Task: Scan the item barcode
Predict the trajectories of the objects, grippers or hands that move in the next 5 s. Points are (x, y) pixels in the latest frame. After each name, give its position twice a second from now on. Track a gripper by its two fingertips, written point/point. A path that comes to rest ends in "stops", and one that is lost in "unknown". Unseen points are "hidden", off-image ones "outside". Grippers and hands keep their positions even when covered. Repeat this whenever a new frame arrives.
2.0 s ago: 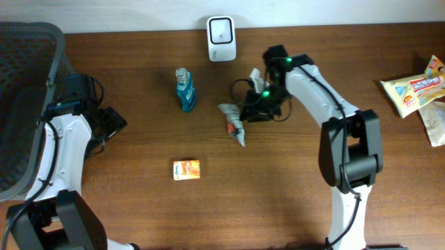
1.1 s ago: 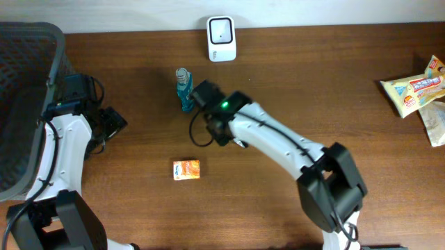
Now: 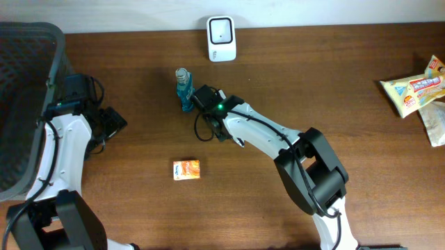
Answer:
black and red snack packet: (233, 128) (243, 119) (267, 112) (267, 112) (267, 112) (267, 112) (261, 108) (260, 108) (258, 101) (243, 71) (228, 31)
robot's right gripper: (232, 125)/(239, 121) (245, 117)/(250, 116) (292, 113)/(301, 116) (259, 111)/(277, 108) (262, 117)/(275, 114) (264, 116)/(271, 114) (253, 96)/(268, 93) (256, 113)/(268, 112) (257, 108)/(264, 107) (244, 76)/(250, 76) (229, 44)/(235, 44)

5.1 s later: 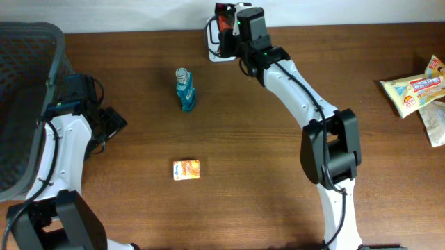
black and red snack packet: (225, 22) (243, 17) (261, 12) (362, 73) (442, 125) (440, 140) (438, 152) stops
robot's right gripper: (222, 37)/(229, 36) (221, 36)/(228, 36) (267, 26)/(274, 28) (427, 73)/(432, 80) outside outside outside (303, 54)/(332, 61) (233, 94)/(253, 73) (194, 162)/(202, 135) (179, 170)/(183, 147)

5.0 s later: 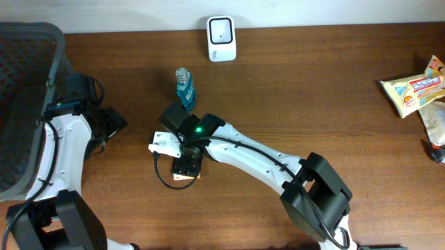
small orange box: (186, 169) (186, 169) (186, 170) (187, 171) (187, 172) (187, 172) (187, 172) (188, 173) (196, 157) (225, 115) (255, 85)
robot's right gripper: (179, 170)/(183, 147) (187, 170)/(194, 151) (186, 177)/(190, 170) (186, 165)/(193, 154) (186, 165)/(196, 158) (185, 161)/(195, 153) (188, 169)/(192, 165) (186, 172)/(193, 167) (199, 160)/(199, 160) (226, 110)/(226, 110) (262, 85)/(262, 85)

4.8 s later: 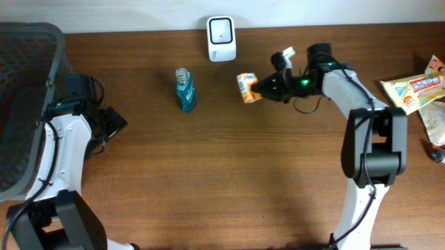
robot's right gripper: (254, 88)/(254, 88) (261, 85)/(261, 85) (256, 86)/(256, 86) (255, 89)/(255, 89) (263, 72)/(264, 72) (244, 25)/(245, 25) (229, 25)/(229, 24) (227, 23)/(227, 23) (347, 24)/(348, 24) outside outside

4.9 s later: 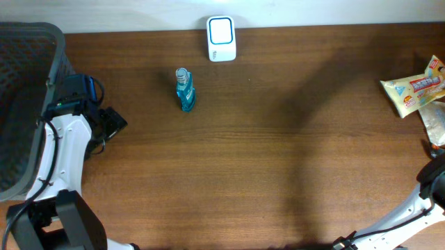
blue mouthwash bottle: (185, 90) (185, 90) (185, 90) (185, 90) (185, 90) (185, 90) (185, 90) (185, 90) (188, 92) (192, 93) (199, 94)
robot's right gripper: outside outside (405, 48)/(429, 72) (267, 52)/(296, 57) (190, 68)/(221, 65) (166, 77)/(197, 70) (171, 82)/(201, 78) (175, 82)/(198, 80) (182, 82)/(199, 80) (184, 82)/(198, 80) (193, 89)/(204, 81)

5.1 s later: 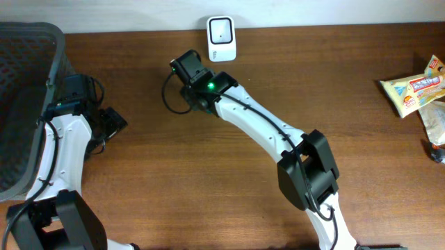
blue mouthwash bottle: (202, 94) (220, 88) (218, 87) (225, 84) (244, 86) (260, 93) (267, 95) (272, 94) stops
robot's right gripper: (196, 90)/(207, 82) (219, 78)/(229, 70) (215, 76)/(223, 71) (224, 69)/(233, 68) (249, 71)/(256, 75) (269, 80)/(276, 85) (274, 81)/(281, 88) (271, 76)/(285, 86) (268, 53)/(306, 49) (303, 99)/(324, 85) (283, 98)/(302, 83)

